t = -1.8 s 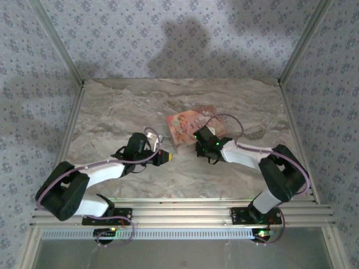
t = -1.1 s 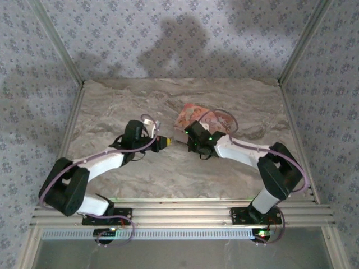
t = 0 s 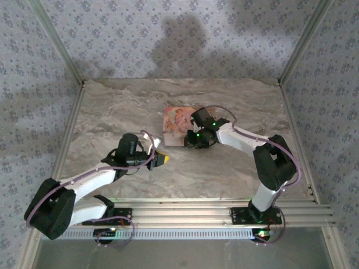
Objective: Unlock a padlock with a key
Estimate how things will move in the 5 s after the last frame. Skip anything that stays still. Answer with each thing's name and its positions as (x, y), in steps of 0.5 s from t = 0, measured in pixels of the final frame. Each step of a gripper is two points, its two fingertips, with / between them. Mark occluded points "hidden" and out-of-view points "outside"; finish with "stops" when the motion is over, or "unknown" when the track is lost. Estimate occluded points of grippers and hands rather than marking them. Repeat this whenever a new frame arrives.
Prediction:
robot's left gripper: (168, 157)/(168, 157) (171, 155)/(172, 155) (176, 150)/(176, 150) (179, 150)/(179, 150) (179, 148)/(180, 148) stops

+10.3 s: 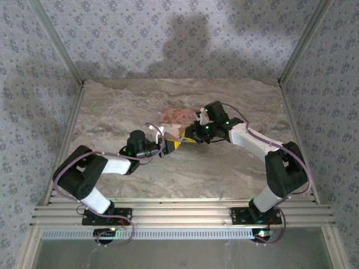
robot's left gripper: (179, 142)/(179, 142) (181, 143)/(181, 143) (181, 144)/(181, 144) (182, 142)/(182, 142) (181, 138)/(181, 138) (179, 139)/(180, 140) (177, 148)/(177, 148) (180, 153)/(180, 153) stops
robot's right gripper: (182, 137)/(184, 138) (183, 137)/(185, 138) (184, 138)/(185, 139) (185, 137)/(186, 138) (182, 136)/(184, 137) (181, 137)/(182, 138) (180, 146)/(187, 149) (184, 147)/(192, 151) (179, 150)/(187, 154) (181, 150)/(187, 153) (183, 148)/(185, 150)

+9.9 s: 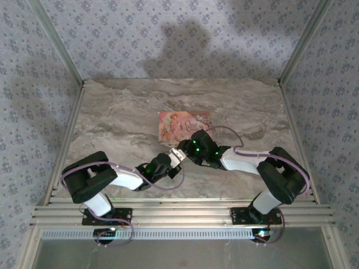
robot's right gripper: (178, 148)/(186, 154) (179, 151)/(187, 157) (180, 154)/(185, 157) (180, 153)/(183, 155) (178, 152)/(185, 156) (178, 153)/(183, 157) (179, 154)/(182, 156) (182, 154)/(182, 154) (182, 153)/(190, 158) (186, 149)/(193, 154) (185, 148)/(188, 150)

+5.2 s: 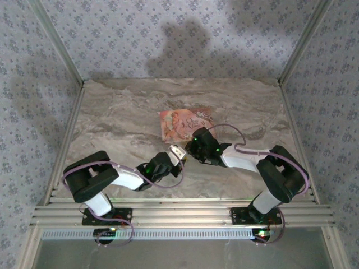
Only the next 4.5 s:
pink printed paper bag: (187, 126) (186, 125) (185, 124) (184, 124) (183, 124) stops
robot's left gripper: (185, 156)/(186, 156) (185, 155)/(186, 155) (185, 153)/(185, 154) (184, 153)/(184, 153) (182, 148)/(185, 151) (169, 138)/(176, 144) (164, 148)/(170, 152) (163, 152)/(169, 155) (163, 149)/(169, 152) (171, 148)/(176, 152)
robot's right gripper: (186, 148)/(187, 149) (185, 147)/(187, 148) (184, 146)/(186, 147) (182, 146)/(184, 147) (181, 145)/(182, 146) (180, 146)/(182, 147) stops

